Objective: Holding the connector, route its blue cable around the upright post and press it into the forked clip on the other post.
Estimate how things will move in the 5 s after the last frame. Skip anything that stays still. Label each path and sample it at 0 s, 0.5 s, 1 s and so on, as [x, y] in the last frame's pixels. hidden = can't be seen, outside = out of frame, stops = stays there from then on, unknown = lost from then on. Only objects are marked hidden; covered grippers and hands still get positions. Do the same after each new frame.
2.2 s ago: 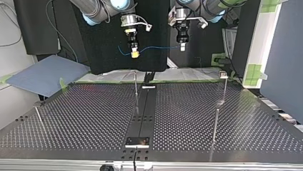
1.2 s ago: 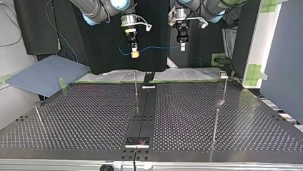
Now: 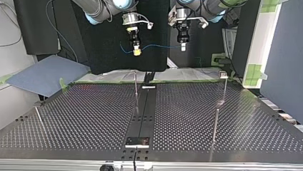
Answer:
blue cable: [167, 47] [167, 47] [168, 51] [168, 58] [168, 66] [173, 74] [181, 81] [192, 89] [198, 100] [200, 111] [201, 116]
robot's left gripper: [183, 49] [183, 49] [182, 51] [184, 57] [188, 62] [197, 69] [209, 76] [227, 89] [240, 105] [243, 121] [244, 131]
robot's right gripper: [137, 52] [138, 52] [143, 52] [144, 65] [140, 79] [143, 88] [152, 95] [155, 99] [157, 107] [158, 114] [158, 122]

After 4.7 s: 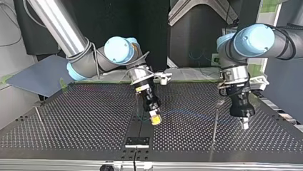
blue cable: [201, 115] [200, 117] [199, 119] [198, 121] [197, 121] [196, 121] [195, 116] [194, 112] [193, 108] [191, 105] [188, 102]
robot's left gripper: [246, 127] [241, 130] [236, 129] [237, 132] [229, 129] [227, 126] stops
robot's right gripper: [157, 118] [159, 120] [159, 119] [154, 121] [151, 119] [152, 112] [151, 98] [147, 91] [146, 78] [143, 61] [132, 52]

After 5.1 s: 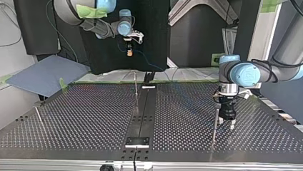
robot's left gripper: [227, 125] [227, 125] [228, 124] [228, 124] [229, 124] [229, 123] [229, 118] [225, 102] [239, 107] [255, 120] [255, 130]
robot's right gripper: [130, 52] [124, 55] [125, 55] [122, 56] [116, 58] [109, 66] stops

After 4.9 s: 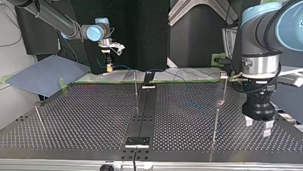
robot's left gripper: [259, 129] [238, 131] [226, 119] [228, 114] [227, 112] [232, 111] [231, 111] [225, 111] [210, 109] [193, 98] [196, 98]

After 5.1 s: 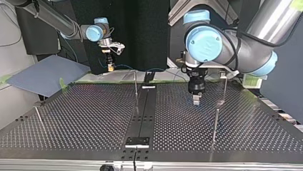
robot's left gripper: [198, 99] [191, 102] [199, 104] [201, 109] [209, 112] [202, 109] [192, 100] [187, 95] [187, 89] [183, 83] [176, 80]

